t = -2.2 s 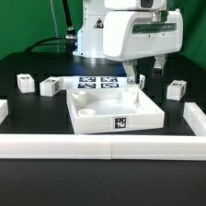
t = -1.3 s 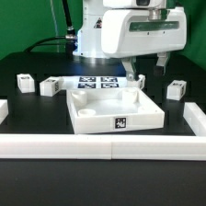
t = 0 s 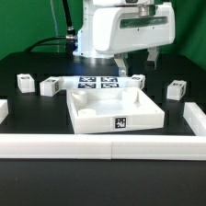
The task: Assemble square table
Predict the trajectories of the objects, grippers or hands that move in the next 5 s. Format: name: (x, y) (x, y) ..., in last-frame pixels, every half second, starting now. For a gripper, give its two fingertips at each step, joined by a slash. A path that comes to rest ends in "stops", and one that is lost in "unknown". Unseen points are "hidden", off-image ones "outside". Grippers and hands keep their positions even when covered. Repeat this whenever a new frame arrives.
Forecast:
white square tabletop: (113, 109) (113, 109) (113, 109) (113, 109) (113, 109) (113, 110) (113, 110) (114, 111) (130, 116) (146, 121) (153, 123)
gripper: (128, 75)/(149, 70) (129, 75)/(140, 70) (109, 83)/(104, 75) (109, 87)/(104, 79) (103, 101)/(98, 90) (101, 97)/(100, 94) (100, 96)/(100, 95) (107, 97)/(107, 96) (130, 105)/(130, 105) (140, 108)/(140, 107) (141, 110)/(139, 105)

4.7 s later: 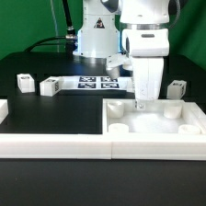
gripper: (140, 108)/(140, 107) (141, 112)/(139, 104) (141, 114)/(138, 102) (144, 102)/(146, 92) (151, 88)/(163, 81) (151, 86)/(175, 81) (155, 84)/(186, 81) (158, 82)/(190, 82) (157, 82)/(188, 83) (155, 80)/(184, 82) (154, 84)/(182, 88)

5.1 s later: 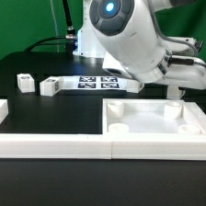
white table leg with tags: (177, 90) (177, 90) (177, 90) (177, 90) (177, 90) (177, 90) (176, 90) (167, 58) (165, 55) (164, 47) (169, 53)
gripper: (153, 84)/(181, 88) (158, 86)/(186, 89) (166, 88)/(194, 91) (164, 90)/(192, 94) (164, 88)/(191, 92) (171, 89)/(184, 91) (169, 87)/(181, 88) (161, 56)/(174, 56) (161, 54)/(175, 54) (154, 37)/(172, 34) (150, 46)/(168, 44)

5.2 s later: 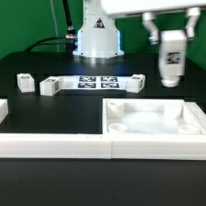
white table leg with tags: (172, 58) (190, 62) (190, 72) (191, 81) (192, 92) (193, 102) (192, 106) stops
gripper: (168, 43)/(187, 41) (181, 48)/(200, 45) (184, 54)/(203, 53) (182, 61)/(200, 60) (186, 75)/(204, 74) (184, 84)/(203, 83) (183, 90)/(202, 89) (175, 90)/outside (171, 91)/outside (175, 87)/outside (177, 91)/outside

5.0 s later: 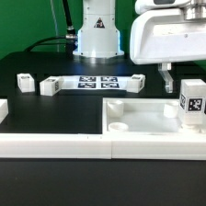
gripper: (177, 91)/outside (169, 89)/outside (167, 98)/outside (178, 97)/(198, 97) (184, 95)/(201, 99) (185, 97)/(194, 103) (181, 94)/(204, 103) (175, 94)/outside (173, 98)/outside (185, 97)/(204, 98) (187, 96)/(203, 101)

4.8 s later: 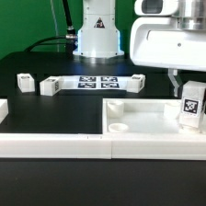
gripper: (186, 96)/(204, 99) (188, 96)/(198, 101) (183, 94)/outside (178, 98)/outside (182, 98)/outside (188, 98)/outside (187, 98)/(204, 102) (194, 98)/(203, 103) (192, 95)/outside (183, 97)/outside (176, 99)/outside

